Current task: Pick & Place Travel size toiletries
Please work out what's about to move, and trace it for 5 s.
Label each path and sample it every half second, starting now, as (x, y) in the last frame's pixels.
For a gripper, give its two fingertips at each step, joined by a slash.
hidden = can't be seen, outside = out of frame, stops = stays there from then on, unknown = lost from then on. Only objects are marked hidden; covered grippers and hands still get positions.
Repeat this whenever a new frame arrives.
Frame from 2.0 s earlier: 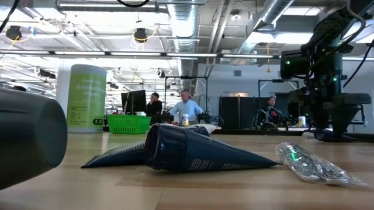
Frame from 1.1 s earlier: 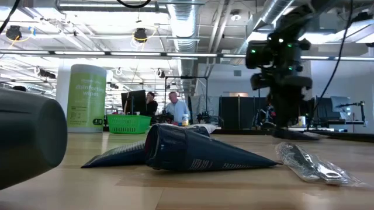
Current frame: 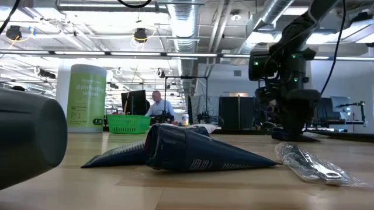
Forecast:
dark blue squeeze tube: (294, 136) (288, 128) (281, 120) (281, 92) (316, 39) hidden hidden hidden hidden hidden hidden
robot's right gripper: (292, 140)/(287, 141) (283, 140)/(282, 140) (274, 126)/(273, 127) (270, 98)/(269, 99) (300, 42)/(298, 46) outside outside outside outside outside outside

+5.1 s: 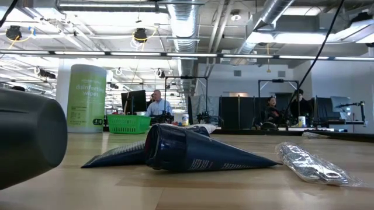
robot's left gripper: outside outside outside (141, 44)/(141, 44) (140, 89)/(140, 89) (160, 107)/(160, 107) (166, 120)/(166, 120) (176, 125)/(176, 125) (170, 138)/(170, 138) (165, 134)/(165, 134) (176, 125)/(176, 125)
robot's right gripper: outside outside/(294, 19) (217, 20)/(221, 30) (196, 71)/(196, 71) (191, 100)/(191, 100) (196, 96)/(196, 96) (209, 78)/(209, 78) (209, 74)/(209, 74) (208, 70)/(210, 78) (207, 67)/(211, 80) (207, 69)/(211, 83)

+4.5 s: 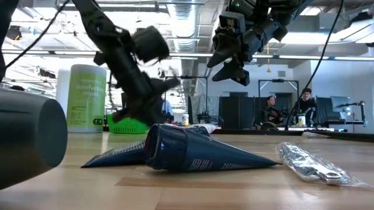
robot's left gripper: (165, 134)/(165, 134) (176, 125)/(176, 125) (185, 132)/(185, 132) (189, 124)/(189, 124) (187, 128)/(187, 128) (186, 128)/(186, 128) (177, 132)/(177, 132) (176, 133)/(176, 133) (165, 143)/(165, 143) (162, 147)/(162, 147) (170, 126)/(170, 126)
robot's right gripper: (207, 67)/(211, 80) (207, 69)/(211, 83) (212, 72)/(216, 86) (213, 72)/(216, 86) (213, 72)/(216, 86) (213, 71)/(217, 86) (213, 71)/(217, 86) (213, 71)/(217, 87) (213, 71)/(216, 87) (214, 73)/(219, 91) (213, 71)/(219, 91)

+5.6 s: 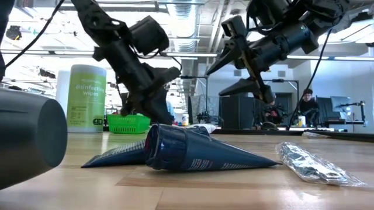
robot's left gripper: (170, 127)/(170, 127) (179, 123)/(179, 123) (177, 142)/(177, 142) (181, 142)/(181, 142) (203, 136)/(203, 136) (197, 127)/(197, 127) (195, 141)/(195, 141) (197, 143)/(197, 143) (206, 107)/(206, 107) (198, 129)/(198, 129) (196, 139)/(196, 139)
robot's right gripper: (206, 75)/(217, 95) (207, 74)/(217, 94) (207, 74)/(218, 95) (211, 79)/(222, 99) (215, 73)/(226, 95) (217, 88)/(225, 105) (219, 89)/(227, 106) (218, 89)/(226, 106) (221, 90)/(227, 107) (221, 95)/(229, 110) (223, 96)/(231, 111)

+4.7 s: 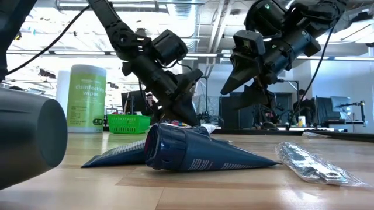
plastic-wrapped comb: (202, 143) (204, 143) (206, 143) (206, 143) (206, 143) (210, 145) (210, 145) (210, 145) (211, 145) (212, 144) (213, 143)
robot's left gripper: (199, 127)/(199, 127) (197, 141)/(197, 141) (202, 142)/(202, 142) (217, 123)/(217, 123) (208, 138)/(208, 138) (198, 136)/(198, 136) (195, 121)/(195, 121) (193, 125)/(193, 125) (196, 145)/(196, 145) (240, 148)/(240, 148) (215, 123)/(215, 123)
robot's right gripper: (221, 94)/(229, 110) (223, 97)/(231, 112) (225, 98)/(233, 113) (231, 94)/(238, 112) (234, 96)/(241, 114) (234, 97)/(242, 114) (231, 90)/(238, 108) (239, 85)/(245, 107) (264, 78)/(267, 105) (270, 76)/(273, 106) (234, 101)/(245, 115)

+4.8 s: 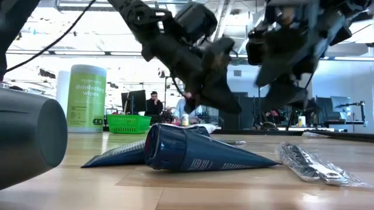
plastic-wrapped comb: (213, 142) (213, 143) (213, 144) (213, 145) (213, 145) (215, 143) (216, 142) (216, 141) (217, 139) (217, 137) (219, 115)
robot's left gripper: (238, 115)/(238, 115) (196, 138)/(196, 138) (191, 141)/(191, 141) (190, 102)/(190, 102) (166, 132)/(166, 132) (177, 139)/(177, 139) (175, 149)/(175, 149) (173, 151)/(173, 151) (173, 151)/(173, 151) (173, 151)/(173, 151) (179, 116)/(179, 116)
robot's right gripper: (255, 87)/(260, 110) (229, 100)/(239, 113) (230, 101)/(238, 112) (236, 99)/(241, 112) (230, 87)/(231, 99) (233, 89)/(233, 101) (236, 105)/(238, 118) (217, 126)/(224, 146) (197, 123)/(205, 144) (205, 137)/(208, 142) (210, 127)/(210, 127)

